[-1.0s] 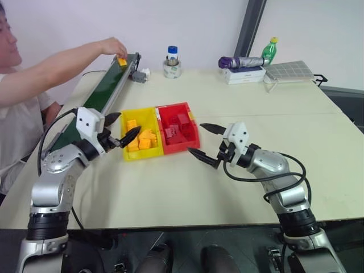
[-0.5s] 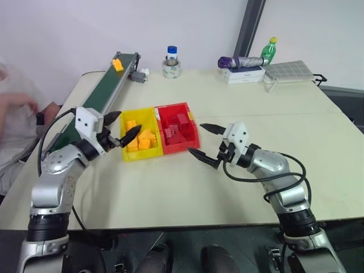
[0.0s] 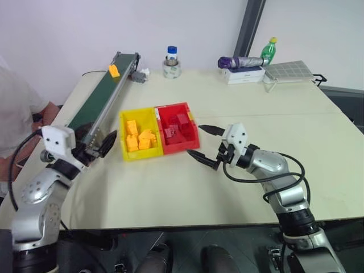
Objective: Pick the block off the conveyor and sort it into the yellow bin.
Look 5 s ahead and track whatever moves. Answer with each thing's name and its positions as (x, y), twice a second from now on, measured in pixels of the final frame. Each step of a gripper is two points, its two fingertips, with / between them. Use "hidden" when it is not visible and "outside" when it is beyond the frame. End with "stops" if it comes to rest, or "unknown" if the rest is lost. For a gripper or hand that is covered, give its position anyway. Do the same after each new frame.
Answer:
yellow toy block: (114, 71) (112, 77) (106, 84) (102, 92) (95, 100) (87, 109) (102, 109) (131, 103) (142, 109) (143, 119) (144, 125)
left gripper: (93, 122)/(117, 130) (57, 143)/(86, 143) (63, 133)/(94, 135) (67, 127)/(96, 127) (71, 118)/(96, 118) (74, 108)/(96, 108) (95, 105)/(113, 105) (124, 100)/(141, 99) (129, 103)/(147, 104) (121, 109)/(141, 112) (116, 112)/(137, 117)

